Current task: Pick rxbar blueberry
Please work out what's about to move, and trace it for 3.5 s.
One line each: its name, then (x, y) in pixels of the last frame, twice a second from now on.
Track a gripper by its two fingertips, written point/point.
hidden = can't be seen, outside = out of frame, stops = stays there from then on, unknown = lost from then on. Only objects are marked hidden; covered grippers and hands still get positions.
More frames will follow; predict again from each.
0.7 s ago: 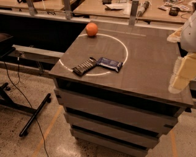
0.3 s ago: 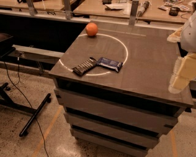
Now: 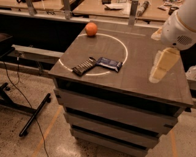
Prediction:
blue rxbar blueberry bar: (110, 64) (110, 64) (110, 64) (109, 65) (108, 65) (106, 66) (107, 64) (110, 60)
robot gripper: (153, 81)/(152, 37) (138, 76)/(141, 39) (128, 74)/(134, 44) (122, 74)/(129, 50) (117, 73)/(122, 55) (111, 72)/(116, 60) (111, 70)/(115, 60) (114, 66)/(117, 57)

